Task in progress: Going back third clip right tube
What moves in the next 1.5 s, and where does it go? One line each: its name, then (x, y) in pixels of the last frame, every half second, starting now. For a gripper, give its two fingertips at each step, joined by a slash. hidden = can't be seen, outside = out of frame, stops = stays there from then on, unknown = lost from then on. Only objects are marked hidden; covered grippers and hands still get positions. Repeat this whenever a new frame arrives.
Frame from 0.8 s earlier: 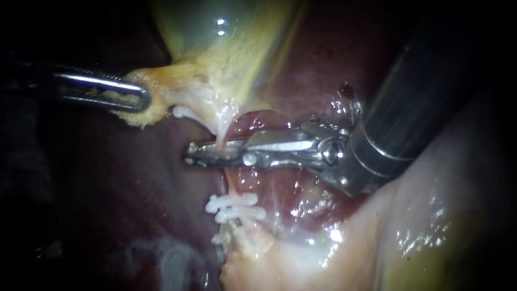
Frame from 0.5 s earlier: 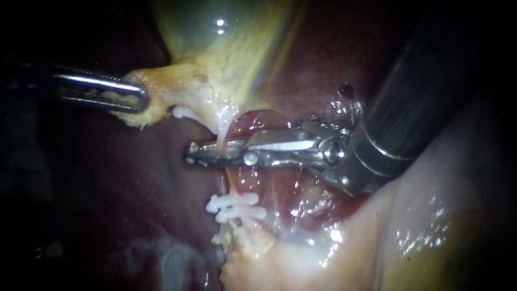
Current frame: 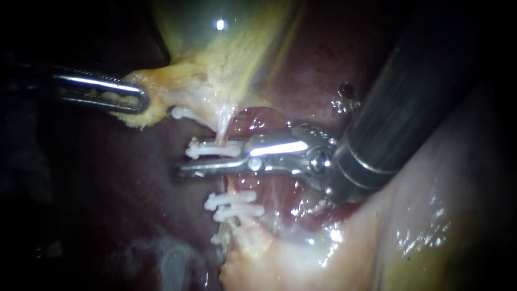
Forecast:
white surgical clip: (214, 150) (226, 147) (235, 145) (236, 144)
thin pink tissue tube: (226, 161) (237, 161) (247, 161) (247, 161)
right gripper: (191, 143)/(179, 171) (209, 137)/(198, 170) (233, 133)/(224, 172) (268, 135)/(265, 182)

